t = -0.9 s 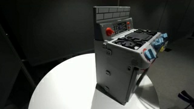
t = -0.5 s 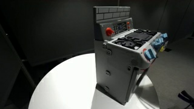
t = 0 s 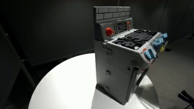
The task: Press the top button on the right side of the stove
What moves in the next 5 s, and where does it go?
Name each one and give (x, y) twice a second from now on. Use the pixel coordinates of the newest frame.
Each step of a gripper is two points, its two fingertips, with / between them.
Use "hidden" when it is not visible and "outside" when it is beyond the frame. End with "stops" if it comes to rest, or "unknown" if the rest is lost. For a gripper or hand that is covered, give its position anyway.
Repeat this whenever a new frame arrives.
black robot gripper: outside (186, 32)/(192, 35) (174, 29)/(181, 31) (160, 27)/(169, 27) (147, 24)/(157, 22) (141, 25)/(152, 24) (140, 26)/(150, 24) (138, 26)/(148, 25) (135, 27)/(145, 25) (134, 27)/(144, 26) (132, 28)/(142, 26)

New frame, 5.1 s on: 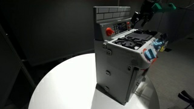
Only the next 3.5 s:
black robot gripper: (132, 28)/(142, 26) (130, 28)/(140, 26) (129, 28)/(139, 26) (129, 28)/(139, 26) (132, 27)/(142, 25) (139, 26)/(149, 25) (147, 24)/(157, 23) (157, 23)/(166, 21)

